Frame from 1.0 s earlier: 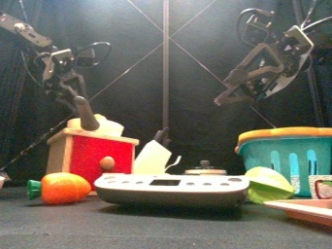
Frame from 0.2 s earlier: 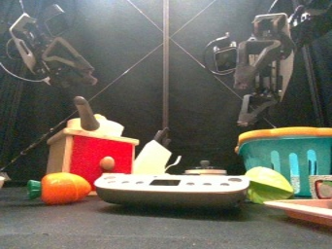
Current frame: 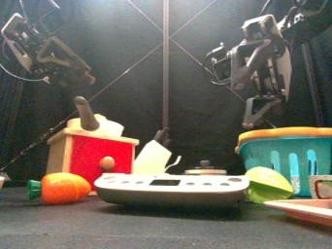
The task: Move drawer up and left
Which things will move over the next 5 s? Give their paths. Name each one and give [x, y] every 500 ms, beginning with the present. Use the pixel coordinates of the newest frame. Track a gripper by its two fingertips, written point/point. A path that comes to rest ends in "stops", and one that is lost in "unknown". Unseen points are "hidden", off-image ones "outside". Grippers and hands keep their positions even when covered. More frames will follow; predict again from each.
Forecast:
cream toy pan with dark handle: [94, 125] [94, 125] [94, 125] [94, 125] [94, 125] [94, 125] [94, 125] [95, 125] [96, 127] [93, 130] [90, 131]
pale yellow toy food: [99, 122] [99, 122] [99, 122] [99, 122] [99, 122] [99, 122] [99, 122] [99, 122] [100, 124] [97, 128] [94, 128]
left gripper: [94, 78]/[91, 84] [91, 83]/[88, 88] [88, 87]/[85, 92] [87, 87]/[83, 92] [79, 95]/[75, 99] [67, 109]/[63, 112] [55, 123]/[51, 125] [57, 135]/[53, 136] [59, 143]/[56, 144] [60, 145]/[56, 146] [56, 143]/[52, 144]
right gripper: [236, 89]/[246, 127] [239, 126]/[258, 149] [236, 141]/[258, 157] [223, 139]/[243, 155] [203, 140]/[219, 153] [182, 144]/[194, 152] [161, 148]/[168, 152] [147, 151]/[152, 153] [136, 151]/[140, 153] [130, 152]/[135, 154] [126, 153]/[130, 155]

